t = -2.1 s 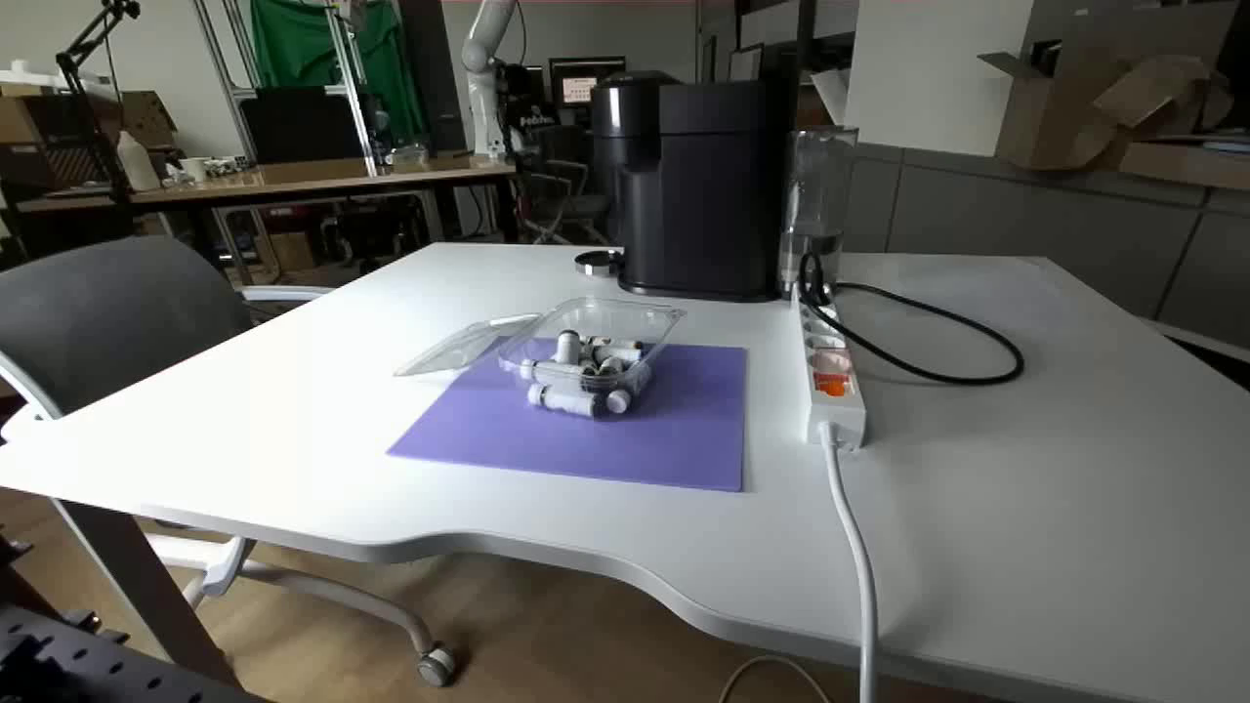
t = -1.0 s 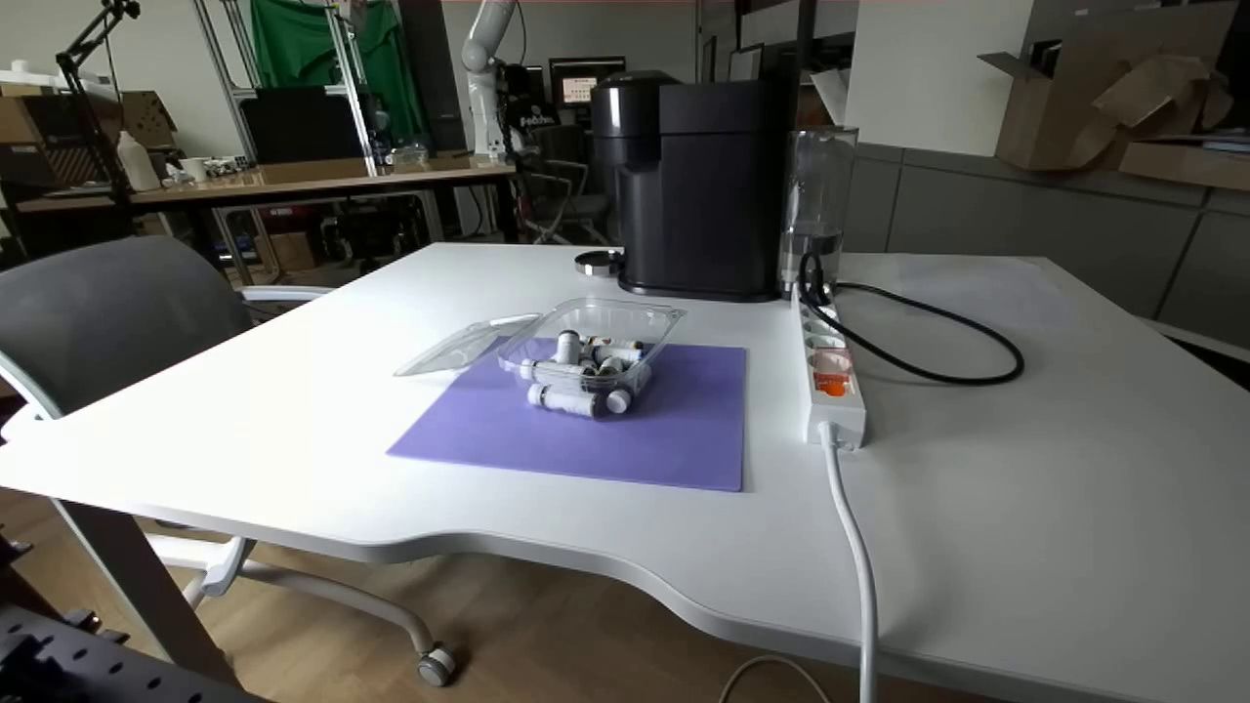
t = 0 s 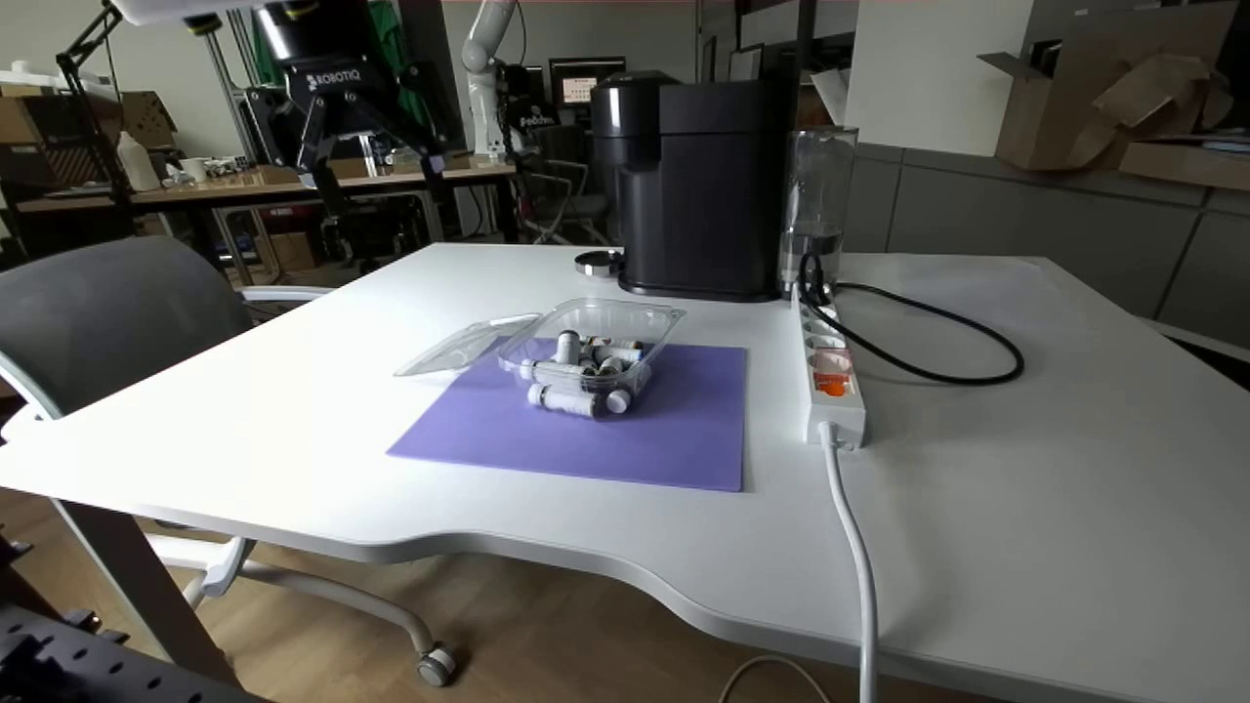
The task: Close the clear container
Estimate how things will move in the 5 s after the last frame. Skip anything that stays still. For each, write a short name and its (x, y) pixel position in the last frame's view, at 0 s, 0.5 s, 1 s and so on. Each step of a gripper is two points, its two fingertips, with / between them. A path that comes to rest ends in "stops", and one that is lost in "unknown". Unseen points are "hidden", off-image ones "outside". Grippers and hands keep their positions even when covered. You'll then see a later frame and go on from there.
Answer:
black two-finger gripper: (338, 213)/(441, 199) (364, 220)/(465, 183) (408, 240)/(490, 170) (408, 240)/(483, 167) (401, 262)/(450, 181) (380, 330)/(434, 254) (383, 348)/(437, 271) (410, 375)/(452, 296) (432, 381)/(465, 301) (447, 377)/(472, 298) (445, 385)/(469, 309)

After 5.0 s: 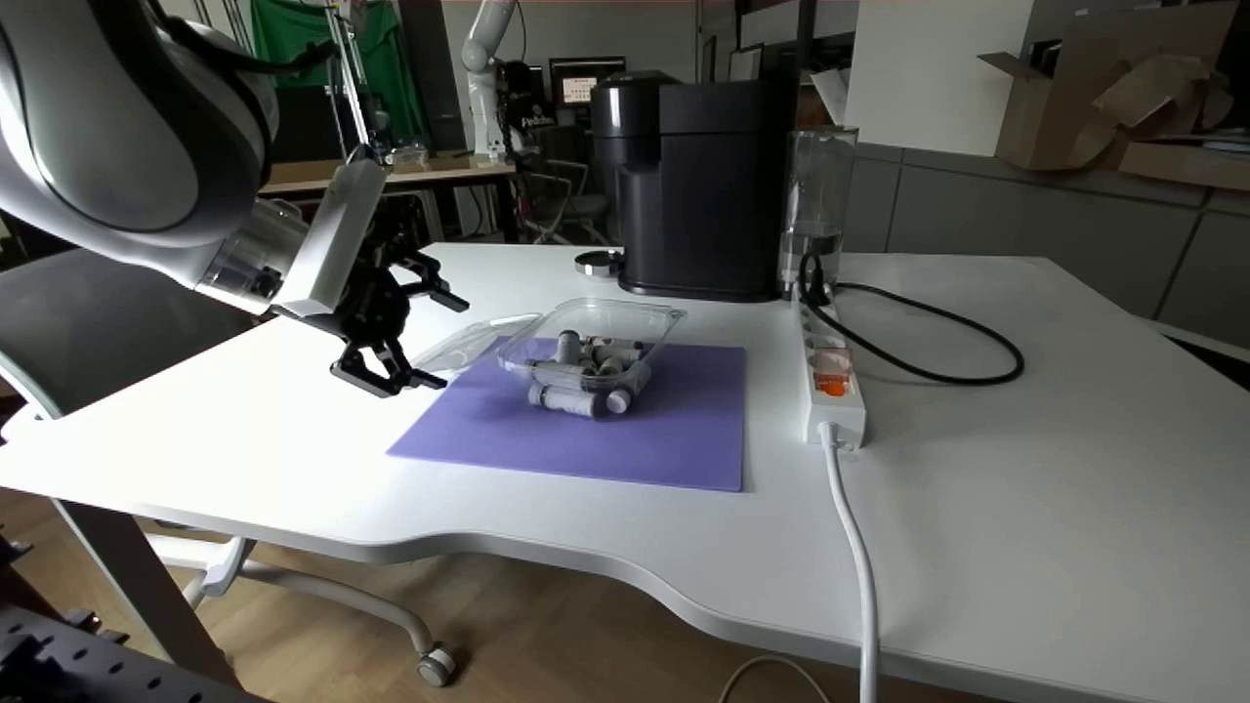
clear plastic container lid: (471, 344) (471, 341) (470, 339) (468, 334) (470, 318) (478, 289) (496, 279) (547, 305) (592, 328) stops
black two-finger gripper: (445, 385)/(469, 309) (448, 383)/(470, 307) (446, 378)/(469, 302) (441, 364)/(466, 287) (446, 338)/(465, 258) (461, 300)/(472, 217) (477, 282)/(494, 195) (516, 287)/(544, 199) (544, 294)/(586, 209) (507, 316)/(571, 251) (469, 338)/(555, 293)

